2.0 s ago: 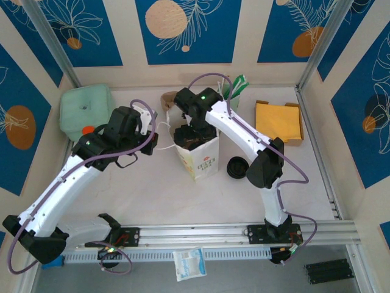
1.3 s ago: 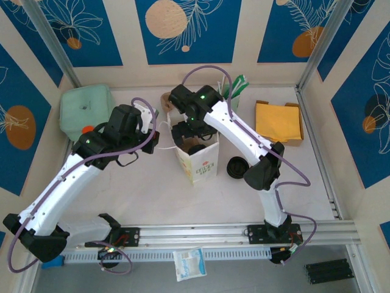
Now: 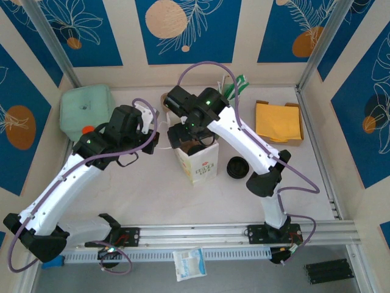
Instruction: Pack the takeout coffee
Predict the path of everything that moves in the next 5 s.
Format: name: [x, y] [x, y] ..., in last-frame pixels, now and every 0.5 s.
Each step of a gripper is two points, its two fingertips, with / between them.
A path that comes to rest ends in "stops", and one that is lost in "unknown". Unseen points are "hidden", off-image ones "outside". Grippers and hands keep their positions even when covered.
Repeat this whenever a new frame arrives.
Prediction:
robot's left gripper: [157, 135]/[157, 135] [157, 136]/[157, 136] [154, 134]/[159, 136] [145, 130]/[160, 135] [135, 122]/[160, 129] [139, 107]/[165, 114] [148, 96]/[174, 102] [156, 93]/[180, 99] stops
robot's right gripper: [179, 142]/[202, 134] [182, 143]/[205, 134] [187, 140]/[211, 133] [190, 141]/[214, 134] [203, 119]/[228, 115] [239, 90]/[260, 99] [244, 95]/[252, 101] [240, 91]/[246, 95] [238, 94]/[242, 97] [239, 96]/[239, 96] [237, 85]/[238, 85]

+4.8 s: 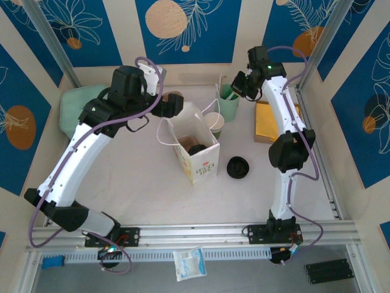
white wrapped straw: [231, 96] [233, 87] [234, 75] [224, 85] [197, 117] [195, 135] [190, 138] [188, 141] [197, 144] stops
robot's left gripper: [156, 93]/[180, 99] [156, 94]/[180, 101] [156, 96]/[180, 103] [146, 105]/[170, 111] [141, 111]/[165, 117] [142, 112]/[166, 118] [145, 114]/[169, 120] [146, 114]/[170, 120] [148, 114]/[171, 120] [153, 109]/[176, 114] [169, 95]/[191, 101]
robot's right gripper: [236, 92]/[236, 92] [241, 80]/[241, 80] [252, 70]/[252, 70] [239, 87]/[239, 87] [212, 117]/[212, 117] [203, 127]/[203, 127] [192, 129]/[192, 129] [189, 129]/[191, 129] [187, 120]/[198, 119] [193, 108]/[208, 107] [225, 103]/[241, 107]

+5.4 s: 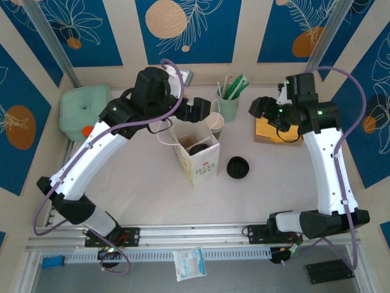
robot's left gripper: [187, 98]/[209, 105] [189, 98]/[211, 108] [204, 99]/[224, 109] [215, 98]/[234, 108] [219, 99]/[238, 110] [219, 100]/[239, 111] stops
robot's right gripper: [254, 111]/[270, 119] [274, 125]/[283, 138] [278, 130]/[283, 142] [274, 134]/[278, 145] [273, 134]/[276, 144] [274, 133]/[276, 139] [274, 132]/[276, 138] [275, 129]/[277, 135] [274, 133]/[275, 139] [274, 134]/[275, 138] [274, 137]/[274, 137]

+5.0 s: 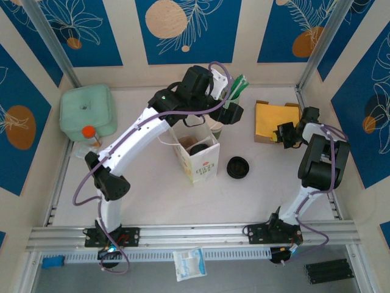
yellow napkin: [278, 121] [278, 120] [277, 117] [272, 110] [250, 90] [212, 98] [188, 96] [179, 97] [178, 105] [181, 110] [186, 110]
robot's left gripper: [221, 102]/[241, 113] [221, 102]/[241, 113] [221, 101]/[241, 112] [211, 95]/[232, 106] [172, 73]/[197, 79] [150, 73]/[175, 76] [142, 99]/[166, 103] [147, 110]/[168, 113] [151, 114]/[172, 117] [156, 117]/[176, 121] [168, 123]/[188, 128]
robot's right gripper: [274, 137]/[274, 137] [279, 126]/[279, 126] [287, 110]/[287, 110] [284, 94]/[284, 94] [259, 73]/[259, 73] [218, 71]/[218, 71] [191, 69]/[191, 69] [178, 77]/[178, 77] [177, 80]/[177, 80] [179, 93]/[179, 93] [185, 88]/[185, 88]

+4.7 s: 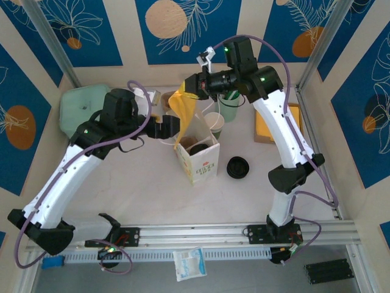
yellow napkin: [183, 112] [188, 109] [189, 117] [189, 125] [191, 130] [194, 135] [195, 137] stops
robot's left gripper: [160, 119]/[180, 123] [171, 124]/[191, 129] [170, 130]/[190, 135] [164, 129]/[185, 135] [155, 123]/[177, 128] [151, 119]/[174, 124] [151, 119]/[174, 124] [151, 119]/[174, 124] [149, 118]/[172, 123] stops
robot's right gripper: [181, 91]/[181, 91] [185, 89]/[186, 89] [184, 104]/[184, 104] [183, 109]/[183, 109] [185, 116]/[185, 116] [188, 131]/[188, 131] [191, 133]/[191, 133] [186, 131]/[194, 129] [184, 122]/[196, 120] [188, 116]/[200, 116] [186, 129]/[196, 128]

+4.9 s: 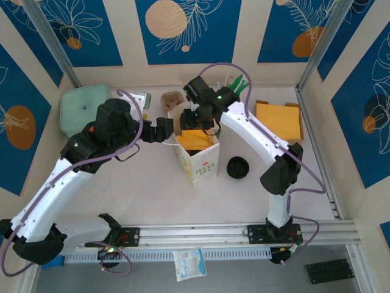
robot's left gripper: [148, 117]/[171, 121] [148, 116]/[171, 121] [148, 116]/[171, 121] [142, 111]/[167, 115] [115, 101]/[141, 100] [99, 121]/[124, 117] [102, 137]/[125, 135] [110, 143]/[132, 142] [116, 139]/[137, 141] stops
robot's right gripper: [186, 126]/[196, 126] [185, 132]/[196, 131] [184, 116]/[197, 116] [194, 109]/[212, 109] [230, 110]/[253, 115] [254, 125]/[275, 134] [258, 135]/[279, 139] [257, 139]/[278, 141] [253, 134]/[273, 136] [247, 138]/[266, 138] [247, 138]/[266, 138]

